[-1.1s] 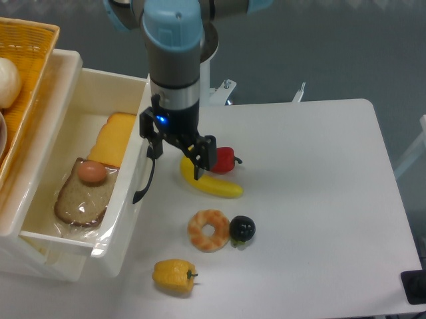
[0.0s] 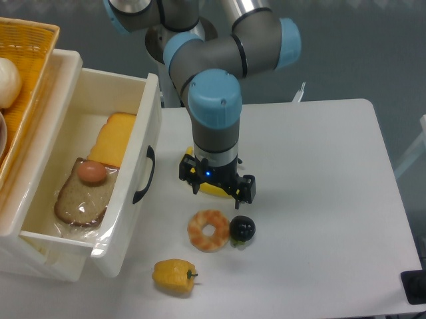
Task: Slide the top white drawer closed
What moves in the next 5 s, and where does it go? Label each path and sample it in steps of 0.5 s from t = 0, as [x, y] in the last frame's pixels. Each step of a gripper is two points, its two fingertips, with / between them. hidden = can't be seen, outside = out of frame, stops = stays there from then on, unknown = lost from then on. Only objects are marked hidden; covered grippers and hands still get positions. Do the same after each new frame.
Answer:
white drawer with black handle: [92, 167] [92, 167] [92, 167] [92, 167] [92, 167] [92, 167] [88, 167] [83, 165] [73, 163] [61, 160] [51, 159]
brown egg: [92, 172] [92, 172] [92, 172] [92, 172] [92, 172] [92, 172] [88, 171] [83, 170] [71, 167] [59, 165] [51, 163]
wrapped brown bread slice: [85, 195] [85, 195] [85, 195] [85, 195] [85, 195] [85, 195] [81, 194] [76, 193] [65, 191] [53, 189] [45, 187]
yellow toast slice: [116, 141] [116, 141] [116, 141] [116, 141] [116, 141] [116, 141] [112, 140] [106, 139] [97, 137] [85, 135] [77, 134]
gripper: [237, 204]/[199, 190] [239, 205]/[200, 196] [227, 208]/[189, 200] [215, 211]/[178, 202] [206, 211]/[169, 201] [199, 211]/[162, 200] [194, 211]/[157, 199] [188, 210]/[151, 198] [178, 208]/[141, 195] [165, 207]/[128, 192] [153, 208]/[117, 191]

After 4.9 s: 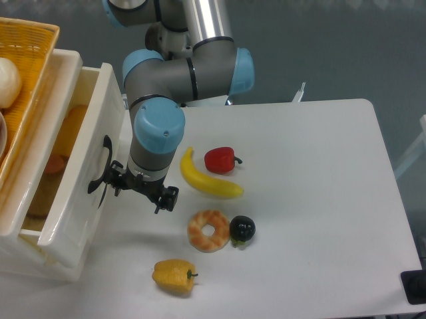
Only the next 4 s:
white drawer with black handle: [53, 159] [43, 158] [38, 157] stops
gripper: [155, 208]/[119, 191] [144, 208]/[108, 190] [138, 209]/[103, 191] [137, 209]/[102, 191] [137, 209]/[102, 191] [138, 209]/[102, 191] [176, 217]/[141, 195] [241, 210]/[210, 184] [302, 183]/[272, 157]

